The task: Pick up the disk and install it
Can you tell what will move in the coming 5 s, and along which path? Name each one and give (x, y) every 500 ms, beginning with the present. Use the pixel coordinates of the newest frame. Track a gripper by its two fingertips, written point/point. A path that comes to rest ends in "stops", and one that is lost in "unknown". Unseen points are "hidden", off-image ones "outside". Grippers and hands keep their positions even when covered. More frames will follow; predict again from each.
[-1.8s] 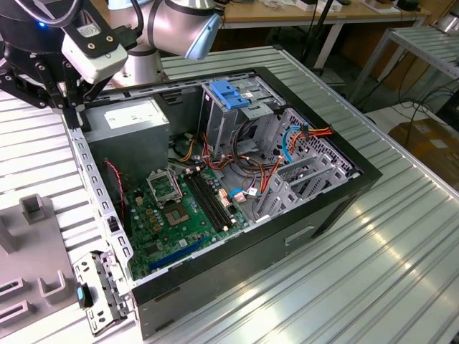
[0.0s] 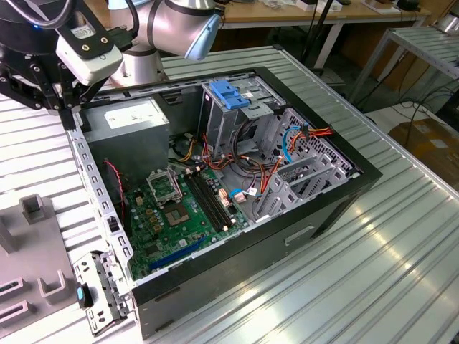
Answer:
gripper: (72, 129)/(72, 129) (71, 129)/(70, 129) (68, 130)/(68, 130) (64, 130)/(63, 130) (57, 130)/(56, 130) (50, 131)/(50, 131) (46, 132)/(46, 132) (43, 133)/(43, 133) (40, 134)/(39, 134) (36, 135)/(35, 135) (33, 136)/(32, 136)

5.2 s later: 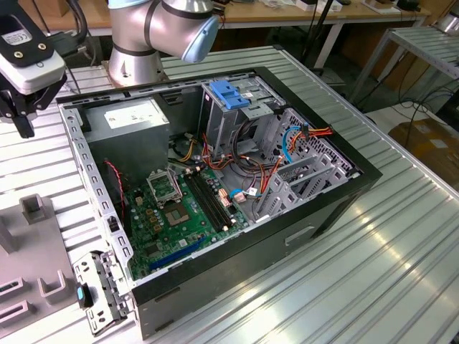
gripper: (32, 137)/(31, 137) (29, 138)/(28, 138) (27, 139)/(27, 139) (27, 139)/(27, 139) (25, 139)/(25, 139) (23, 140)/(23, 140) (21, 140)/(20, 140) (17, 141)/(17, 141) (14, 142)/(13, 142) (11, 143)/(10, 143) (8, 143)/(7, 143)

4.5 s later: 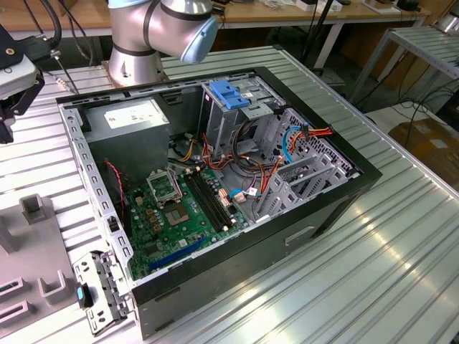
gripper: (11, 143)/(10, 143) (8, 143)/(7, 143) (6, 144)/(5, 144) (3, 144)/(2, 145) (0, 145)/outside outside outside outside outside outside outside

